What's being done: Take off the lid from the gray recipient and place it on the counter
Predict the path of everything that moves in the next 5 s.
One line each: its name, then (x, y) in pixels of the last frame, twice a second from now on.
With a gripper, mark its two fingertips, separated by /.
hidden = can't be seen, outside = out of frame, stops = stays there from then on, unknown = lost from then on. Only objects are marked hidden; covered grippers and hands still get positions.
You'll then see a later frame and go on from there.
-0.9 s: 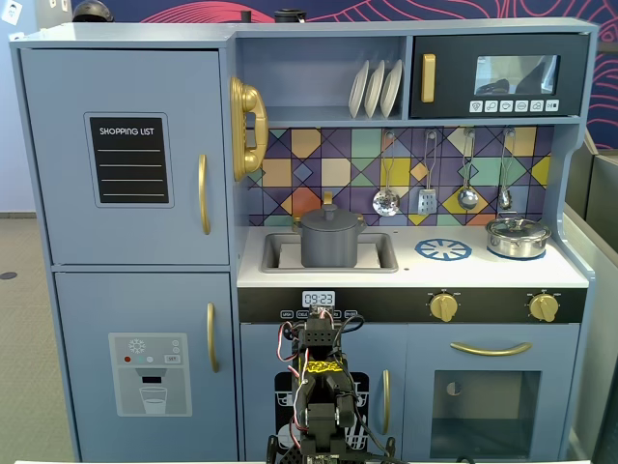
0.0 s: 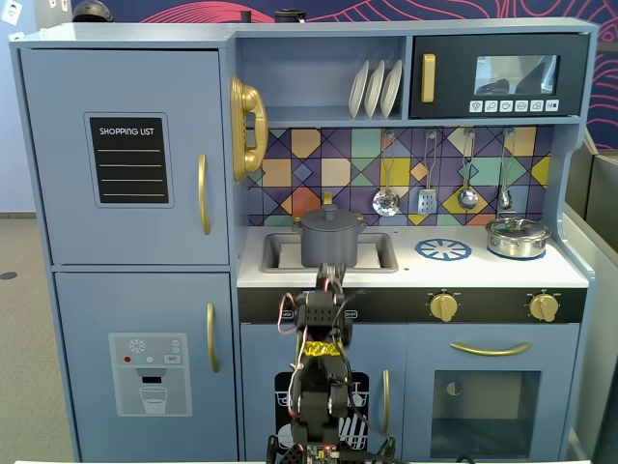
gray pot lid: (329, 218) (329, 218) (329, 218) (329, 218) (332, 216) (345, 206) (378, 214) (421, 244) (431, 263) stops
black robot gripper: (325, 293)/(335, 293) (324, 246)/(347, 245) (324, 216)/(350, 215) (325, 213)/(342, 212) (328, 208)/(338, 208) (340, 198)/(351, 198) (374, 205)/(384, 206) (416, 232)/(427, 234) (427, 252)/(437, 254) (426, 246)/(451, 247) (354, 245)/(379, 254)

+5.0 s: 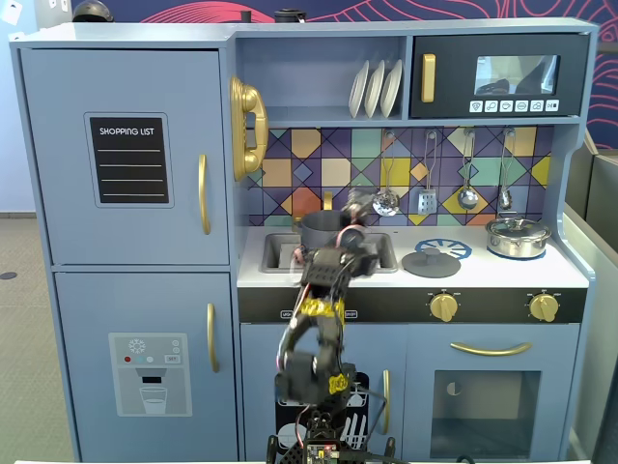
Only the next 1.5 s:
black robot gripper: (354, 245)/(379, 254) (328, 317)/(341, 318) (320, 338)/(326, 338) (321, 333)/(327, 333)

